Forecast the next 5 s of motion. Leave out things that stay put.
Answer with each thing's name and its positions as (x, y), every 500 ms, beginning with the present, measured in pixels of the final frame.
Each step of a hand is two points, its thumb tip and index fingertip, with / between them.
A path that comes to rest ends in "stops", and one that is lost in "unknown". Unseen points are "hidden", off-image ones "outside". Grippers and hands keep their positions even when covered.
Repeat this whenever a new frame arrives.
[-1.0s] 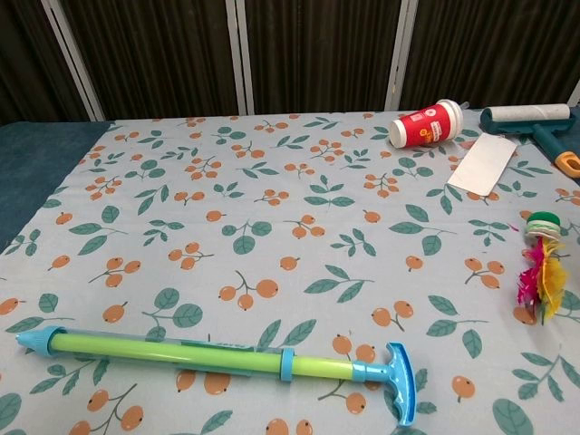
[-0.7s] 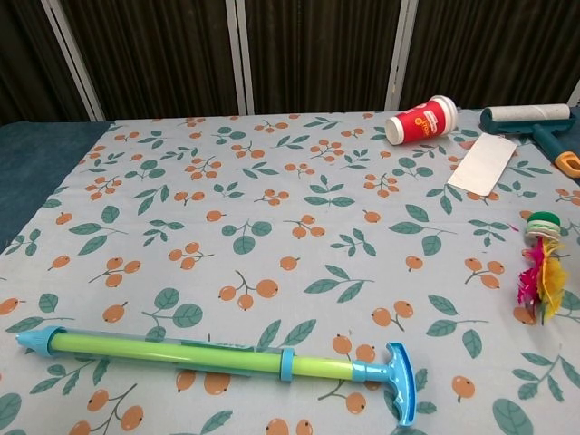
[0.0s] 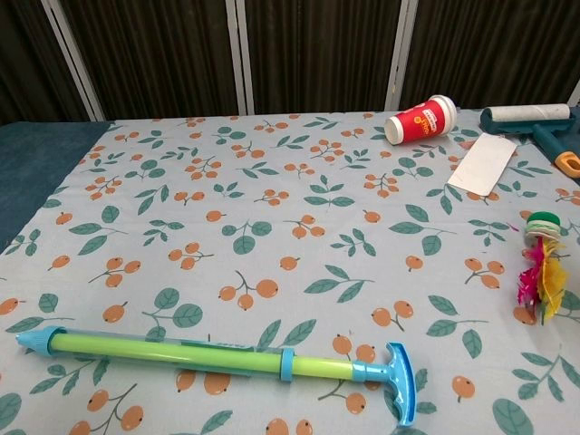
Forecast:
colorful feather shuttlecock: (542, 266) (542, 266) (542, 266) (542, 266) (542, 266) (542, 266) (541, 262) (543, 253) (539, 214) (542, 177) (545, 178)
black five-fingered robot hand: outside (578, 261)/(563, 224) (578, 314)/(542, 274) (570, 309)/(540, 277) (563, 302)/(548, 282) (560, 297)/(552, 284) (558, 290)/(554, 281) (557, 280)/(554, 270) (551, 209)/(552, 196) (570, 122)/(572, 108) (575, 114)/(571, 100)

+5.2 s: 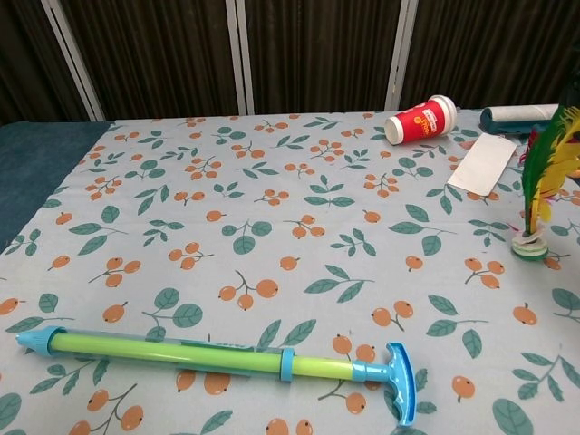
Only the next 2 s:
colorful feather shuttlecock: (546, 181) (556, 188) (573, 208) (570, 236) (569, 236)

